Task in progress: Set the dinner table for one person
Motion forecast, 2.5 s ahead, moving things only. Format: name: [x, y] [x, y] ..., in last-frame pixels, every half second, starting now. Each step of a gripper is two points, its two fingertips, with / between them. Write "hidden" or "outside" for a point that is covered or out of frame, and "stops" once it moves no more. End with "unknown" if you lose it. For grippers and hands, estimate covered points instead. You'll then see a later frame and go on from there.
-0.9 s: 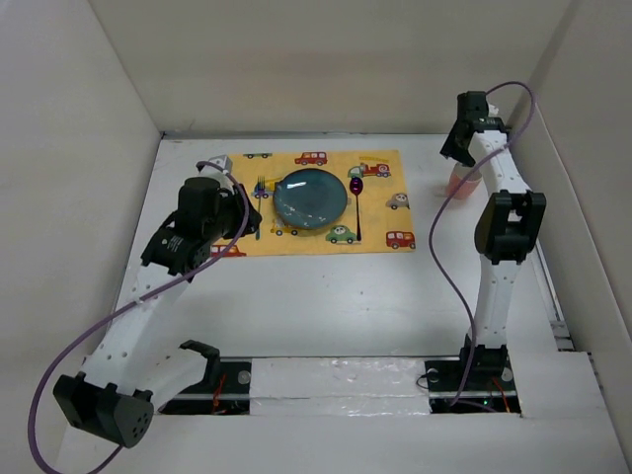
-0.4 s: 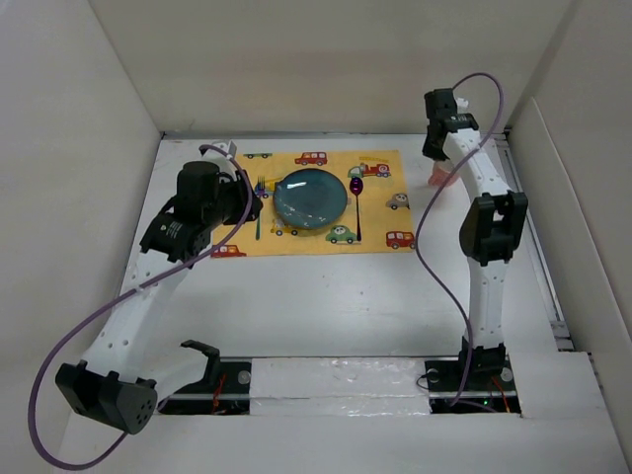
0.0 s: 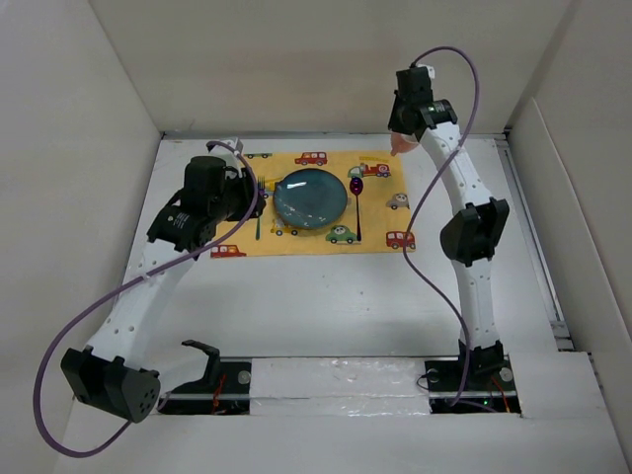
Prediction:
pink cup: [403, 139] [386, 161] stops
robot's left gripper: [252, 202]/[264, 201] [251, 201]/[264, 201] [252, 203]/[265, 203] [257, 169]/[271, 167] [201, 164]/[228, 153] [193, 211]/[218, 195]
robot's right gripper: [399, 125]/[399, 125] [379, 151]/[379, 151] [367, 137]/[389, 143] [417, 72]/[449, 87] [458, 177]/[487, 194] [450, 214]/[480, 231]

